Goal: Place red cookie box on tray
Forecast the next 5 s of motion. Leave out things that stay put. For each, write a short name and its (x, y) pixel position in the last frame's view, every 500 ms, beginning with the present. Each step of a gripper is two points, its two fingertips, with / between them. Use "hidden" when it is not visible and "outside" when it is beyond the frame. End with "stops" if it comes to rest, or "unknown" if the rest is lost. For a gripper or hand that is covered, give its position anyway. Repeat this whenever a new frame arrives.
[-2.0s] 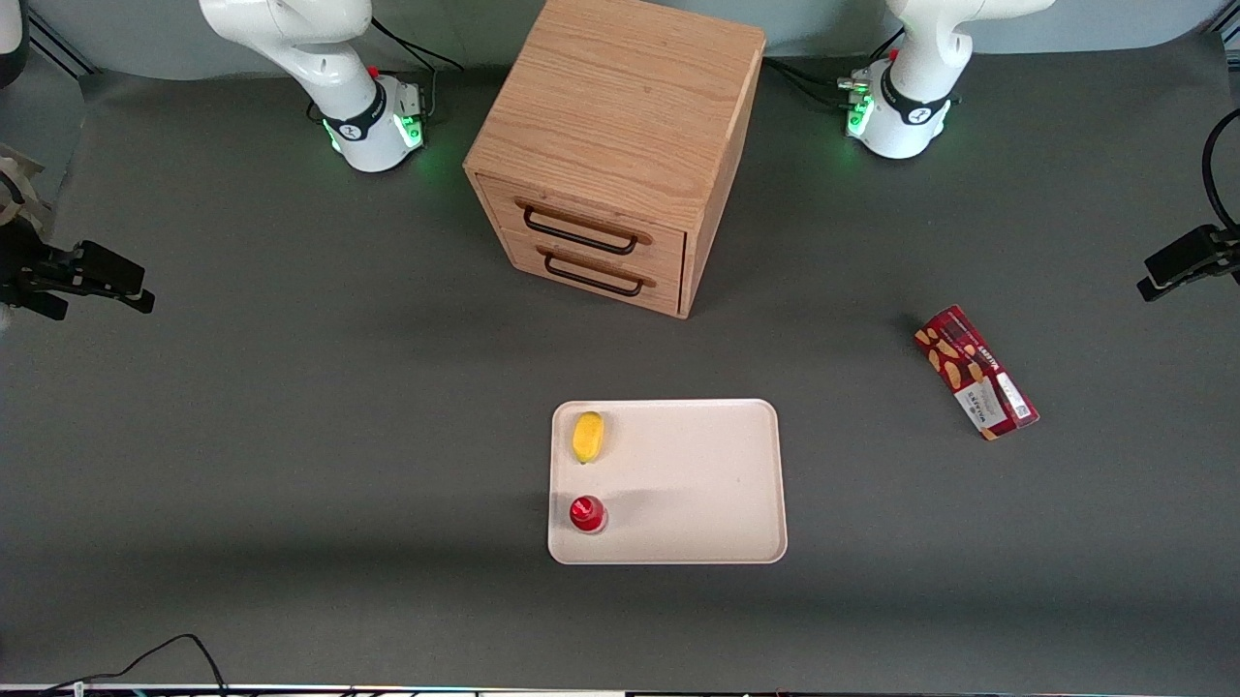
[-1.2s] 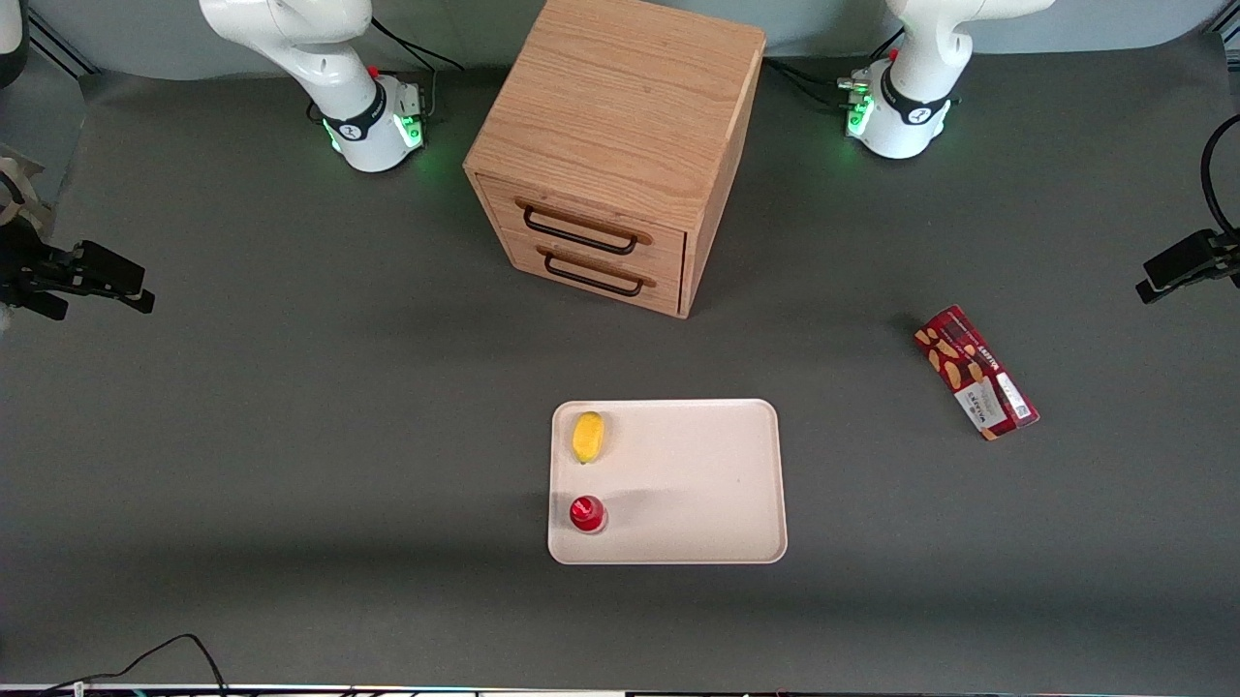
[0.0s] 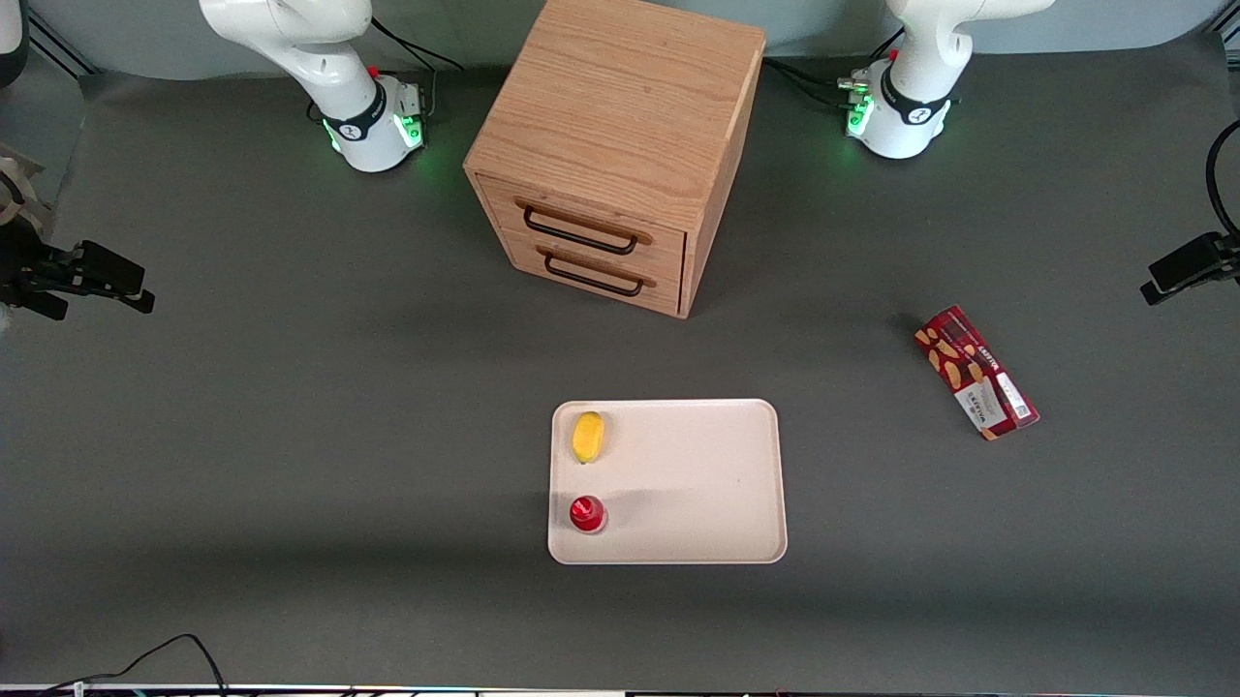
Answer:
gripper: (1149, 296)/(1235, 280) (1143, 295)/(1227, 280) (1146, 295)/(1229, 279) (1146, 295)/(1229, 279) (1139, 297)/(1221, 281) (1077, 344)/(1145, 329) (1011, 373)/(1066, 359) (983, 380)/(1034, 366) (969, 384)/(1016, 370) (982, 381)/(994, 377) (996, 376)/(1002, 374)

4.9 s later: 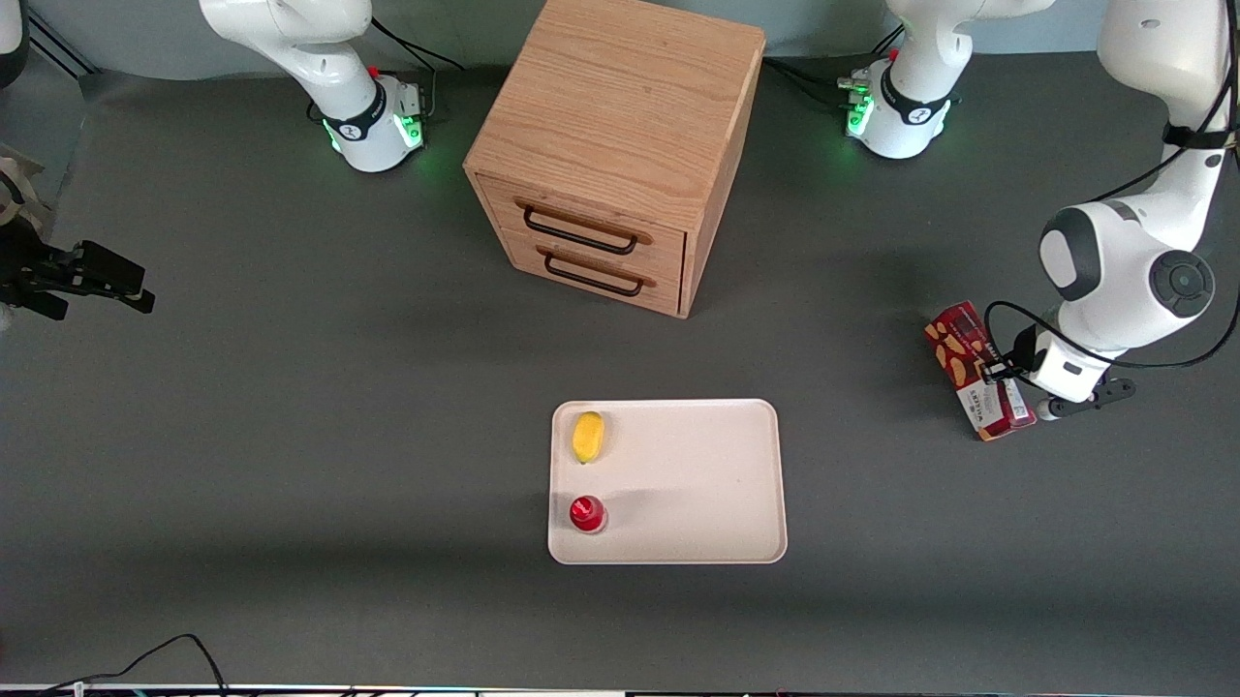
red cookie box: (980, 370) (1045, 353) (1136, 311) (1159, 279) (1073, 284) (960, 300) (860, 359) (797, 410) (744, 438) (730, 456) (728, 464)
gripper: (988, 379)/(994, 377) (1055, 362)/(1061, 360) (1148, 321)/(1156, 319) (1184, 286)/(1193, 283) (1088, 295)/(1095, 291) (969, 308)/(976, 303) (863, 365)/(869, 360) (807, 423)/(812, 418) (754, 446)/(759, 441) (744, 464)/(748, 459) (741, 472)/(745, 467)

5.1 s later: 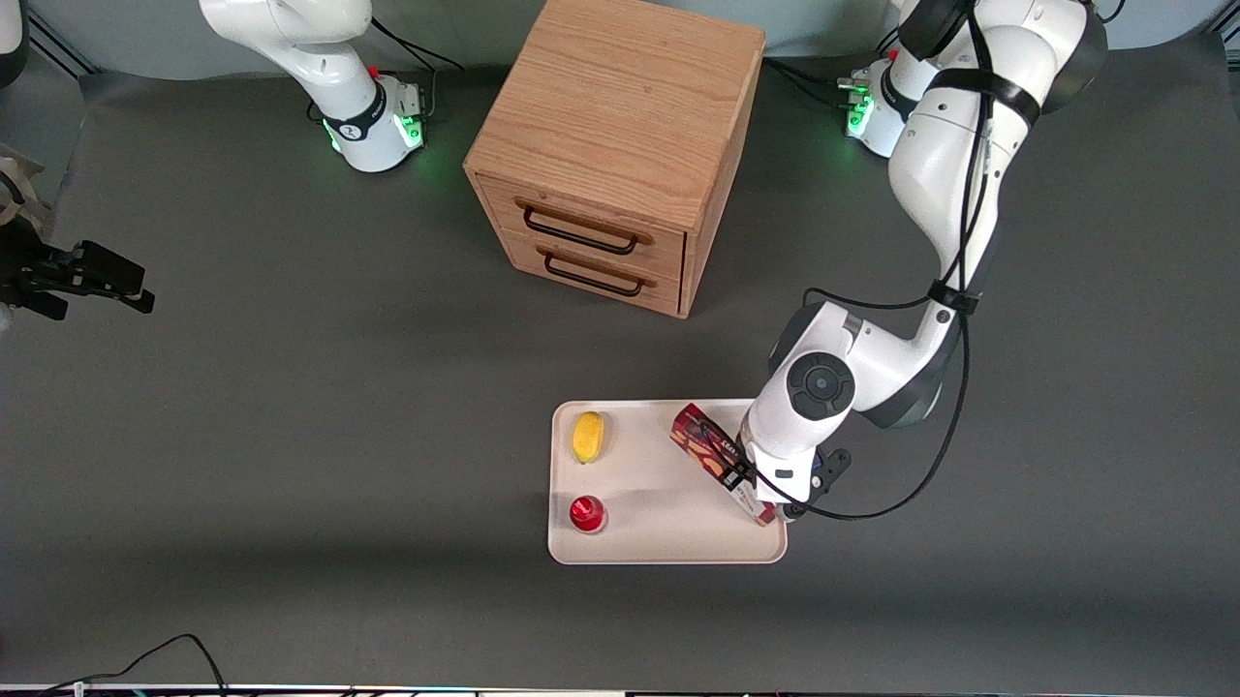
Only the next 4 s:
gripper: (740, 472)/(744, 468) (736, 478)/(746, 468) (732, 501)/(770, 463) (790, 459)/(839, 415) (917, 348)/(983, 305) (1066, 257)/(1147, 224) (1142, 245)/(1227, 217) (1154, 248)/outside (1141, 232)/(1230, 212)

